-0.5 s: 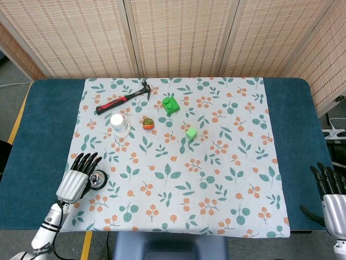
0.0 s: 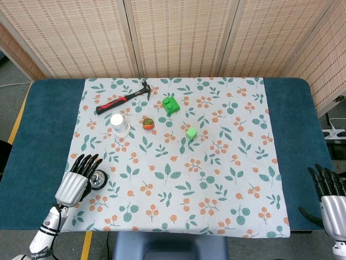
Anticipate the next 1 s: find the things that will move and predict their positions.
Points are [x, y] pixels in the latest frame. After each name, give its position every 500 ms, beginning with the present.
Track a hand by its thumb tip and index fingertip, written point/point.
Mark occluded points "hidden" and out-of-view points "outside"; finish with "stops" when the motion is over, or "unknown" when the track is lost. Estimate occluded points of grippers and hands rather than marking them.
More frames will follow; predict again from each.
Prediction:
left robot hand: [89, 183]/[102, 159] [101, 176]/[108, 160] [104, 178]/[114, 161]

